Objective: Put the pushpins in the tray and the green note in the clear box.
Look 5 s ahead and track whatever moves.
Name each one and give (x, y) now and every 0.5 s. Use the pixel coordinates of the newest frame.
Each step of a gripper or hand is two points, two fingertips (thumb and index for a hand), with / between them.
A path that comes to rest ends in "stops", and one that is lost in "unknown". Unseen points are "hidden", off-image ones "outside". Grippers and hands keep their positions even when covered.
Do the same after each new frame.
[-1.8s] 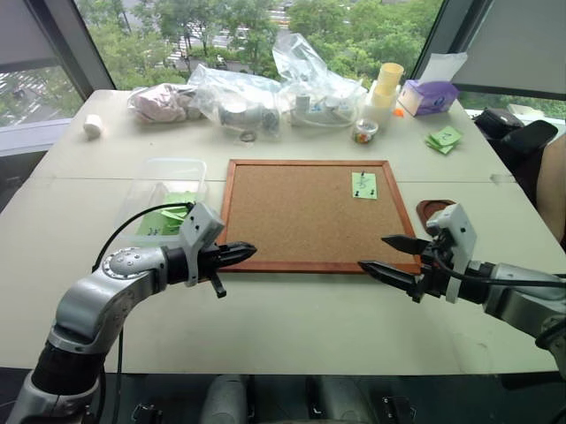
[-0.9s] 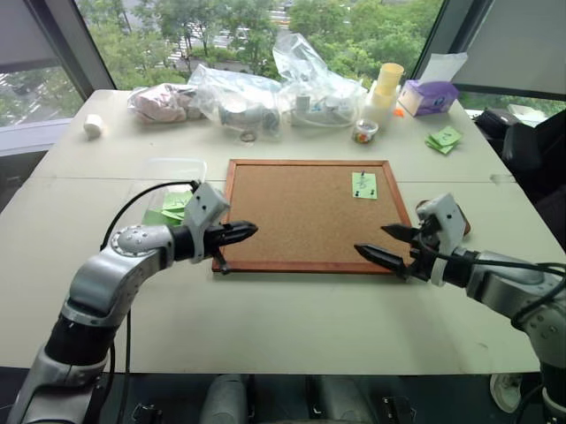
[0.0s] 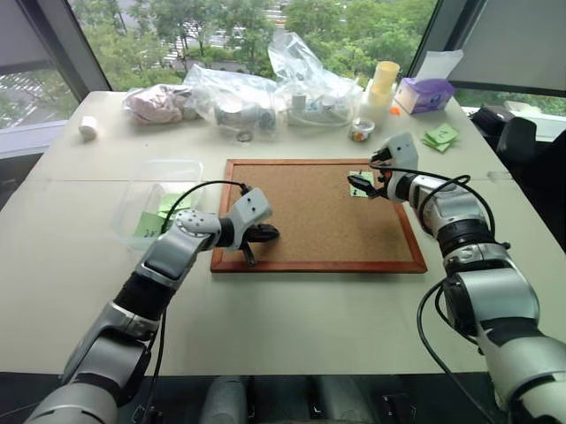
wood-framed cork board: (313, 216) (309, 216) (307, 218) (296, 231) stops
green paper note: (362, 184) (357, 183) (355, 184) (345, 192) stops
black pushpin: (360, 173) (356, 172) (353, 173) (342, 180) (342, 181) (342, 183) stops
black pushpin: hidden (364, 191) (363, 192) (353, 199) stops
black pushpin: (355, 193) (350, 192) (348, 193) (338, 201) stops
left gripper: (279, 234)/(277, 231) (276, 235)/(273, 231) (273, 238)/(271, 235) (264, 253)/(261, 249) stops
right gripper: (348, 178)/(371, 162) (349, 174)/(365, 163) (351, 171)/(354, 169) (342, 173)/(346, 171) (335, 178)/(349, 172) (337, 180)/(346, 176) (342, 179)/(345, 177) (344, 170)/(348, 168) (345, 160)/(373, 155) (335, 178)/(358, 164) (333, 181)/(356, 174)

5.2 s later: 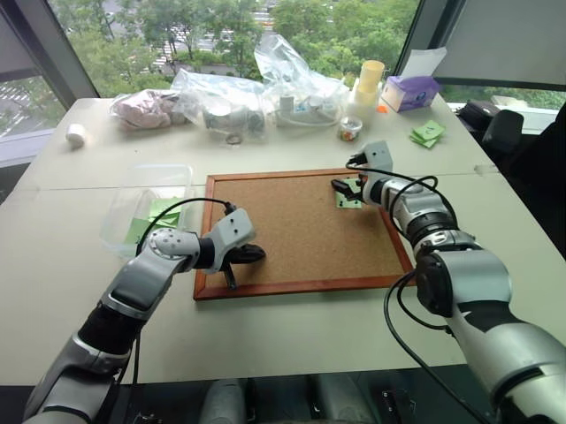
black pushpin: (345, 185) (344, 188) (362, 165) (431, 213) (443, 217) (440, 216) hidden hidden hidden (439, 217) (440, 217)
left gripper: (266, 255)/(264, 252) (266, 255)/(264, 252) (266, 255)/(264, 252) (274, 252)/(271, 249) (272, 250)/(270, 247) (266, 232)/(264, 229) (276, 235)/(273, 231) (267, 246)/(264, 243) (266, 247)/(264, 244) stops
right gripper: (332, 182)/(356, 178) (342, 188)/(346, 185) (360, 165)/(363, 161) (431, 213)/(434, 209) (442, 214)/(446, 213) (424, 206)/(455, 199) (346, 199)/(375, 187) (346, 203)/(374, 193) (362, 202)/(365, 200) stops

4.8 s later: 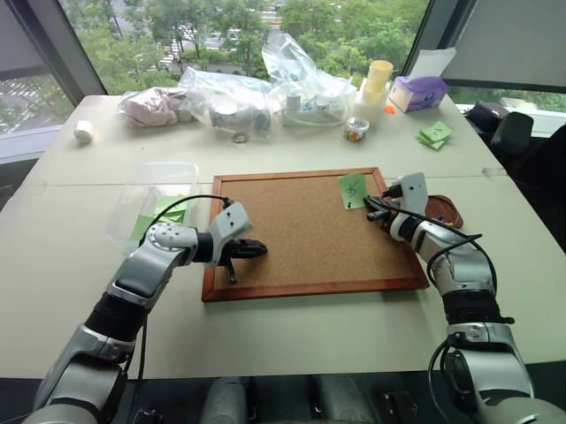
black pushpin: (365, 201) (363, 202) (365, 202) (364, 201) (384, 191) (411, 179) (432, 185) (435, 207) (428, 212) stops
right gripper: (363, 200)/(367, 197) (360, 201)/(366, 198) (356, 203)/(375, 196) (360, 200)/(368, 197) (383, 190)/(386, 188) (409, 178)/(412, 176) (430, 184)/(433, 181) (431, 203)/(445, 200) (411, 203)/(440, 198) (350, 211)/(378, 200) (332, 210)/(350, 202)
human hand on the left: outside outside outside (552, 229)/(563, 245) (554, 227)/(563, 245) (557, 225)/(563, 245) (560, 202)/(560, 223) (562, 168)/(557, 192) outside outside (562, 178)/(543, 188)

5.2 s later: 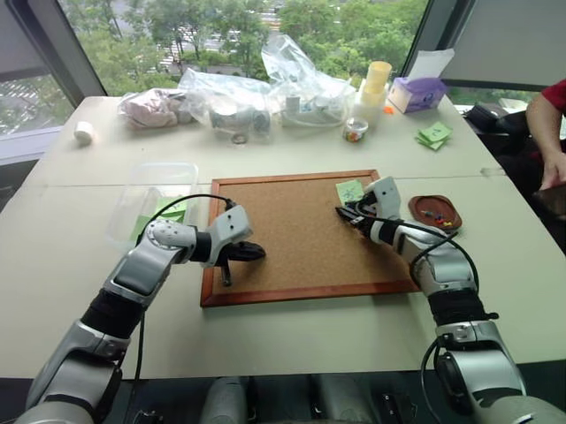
green paper note: (351, 195) (352, 185) (353, 172) (356, 166) (353, 160) (350, 155) (344, 160) (336, 169) (328, 193) (331, 200) (318, 215)
black pushpin: (346, 208) (346, 198) (346, 187) (348, 181) (344, 177) (340, 172) (352, 167) (375, 161) (425, 183) (424, 202) (427, 208)
left gripper: (266, 254)/(264, 251) (271, 251)/(266, 243) (276, 247)/(269, 234) (293, 216)/(282, 197) (321, 187)/(314, 175) (349, 157)/(346, 153) (350, 156)/(348, 153) (343, 163)/(341, 160) (337, 186)/(334, 184) (341, 193)/(339, 192) (330, 212)/(327, 209)
right gripper: (335, 208)/(348, 203) (343, 197)/(346, 195) (344, 186)/(347, 183) (345, 180)/(349, 178) (342, 176)/(345, 174) (339, 172)/(341, 170) (350, 167)/(353, 164) (373, 161)/(376, 159) (423, 183)/(428, 180) (422, 201)/(429, 197) (421, 192)/(444, 185)
human hand on the left: (562, 178)/(543, 188) (554, 176)/(535, 185) (548, 176)/(528, 185) (546, 178)/(525, 188) (550, 179)/(530, 189) (555, 181)/(534, 191) (558, 182)/(537, 192) stops

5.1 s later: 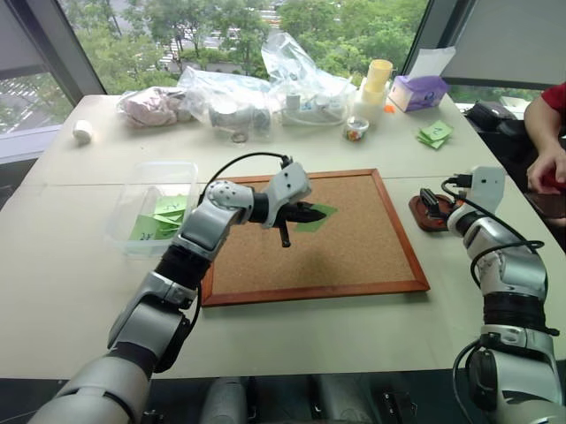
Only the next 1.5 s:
green paper note: (316, 218) (240, 169) (155, 190) (174, 202)
left gripper: (327, 216)/(325, 213) (250, 164)/(247, 162) (160, 184)/(151, 177) (168, 189)/(137, 170)
right gripper: (421, 190)/(447, 183) (334, 189)/(360, 165) (299, 222)/(316, 191) (301, 223)/(319, 193)

